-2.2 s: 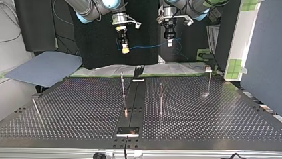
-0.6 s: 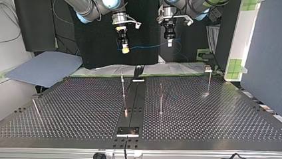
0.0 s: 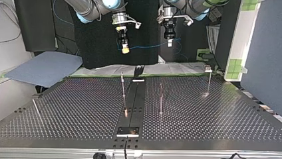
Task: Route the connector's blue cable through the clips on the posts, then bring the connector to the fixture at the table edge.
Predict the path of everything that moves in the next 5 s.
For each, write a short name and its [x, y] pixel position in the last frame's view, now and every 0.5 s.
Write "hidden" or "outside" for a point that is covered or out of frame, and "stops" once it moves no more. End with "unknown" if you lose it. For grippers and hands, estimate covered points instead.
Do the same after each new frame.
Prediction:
robot's right gripper: [126, 50] [126, 50] [126, 50] [126, 50] [126, 50] [126, 50] [126, 50] [126, 50] [123, 47] [123, 44] [124, 50]

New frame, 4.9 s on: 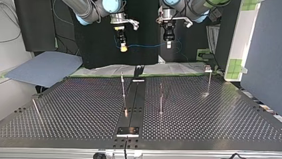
thin blue cable with connector: [153, 47] [154, 54] [152, 62] [151, 71] [150, 76] [151, 80] [152, 83] [152, 83] [152, 84] [151, 87] [151, 90]
robot's left gripper: [169, 48] [172, 55] [175, 63] [173, 73] [173, 80] [175, 85] [175, 87] [175, 94] [175, 94] [178, 99] [177, 103]
robot's right gripper: [124, 49] [124, 58] [117, 67] [114, 74] [113, 79] [115, 82] [116, 83] [115, 85] [115, 85] [114, 88] [111, 92]

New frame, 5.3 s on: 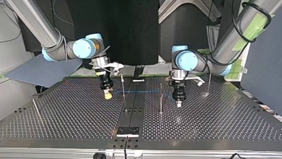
robot's left gripper: [179, 106] [180, 107] [181, 105] [181, 103] [178, 95] [174, 84] [170, 81] [169, 79] [167, 79] [167, 79] [155, 81]

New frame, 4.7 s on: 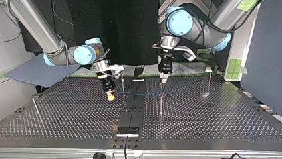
robot's left gripper: [163, 80] [150, 81] [141, 78] [142, 82] [147, 86] [144, 93] [147, 95] [152, 99] [151, 100] [150, 100] [144, 101]

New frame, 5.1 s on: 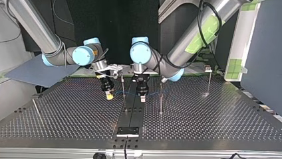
thin blue cable with connector: [150, 94] [149, 91] [148, 86] [148, 81] [148, 76] [147, 73] [146, 73] [146, 74] [145, 75] [144, 76] [144, 78]
robot's left gripper: [143, 101] [146, 98] [145, 90] [145, 82] [140, 74] [138, 70] [137, 70] [138, 71] [136, 72] [135, 74] [136, 76]
robot's right gripper: [111, 95] [109, 93] [108, 86] [107, 81] [106, 75] [102, 72] [103, 71] [99, 72] [96, 73] [93, 75] [92, 75]

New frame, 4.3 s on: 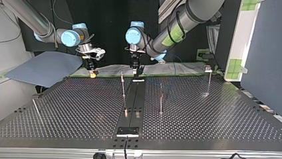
thin blue cable with connector: [145, 76] [144, 77] [144, 78] [144, 79] [144, 80] [143, 81] [142, 82] [141, 83] [141, 83] [142, 82] [142, 81]
robot's left gripper: [135, 73] [135, 75] [136, 78] [136, 80] [136, 81] [136, 83] [137, 87] [137, 87] [135, 86] [136, 82] [129, 77]
robot's right gripper: [94, 74] [92, 75] [92, 77] [91, 78] [91, 78] [91, 79] [89, 81] stops

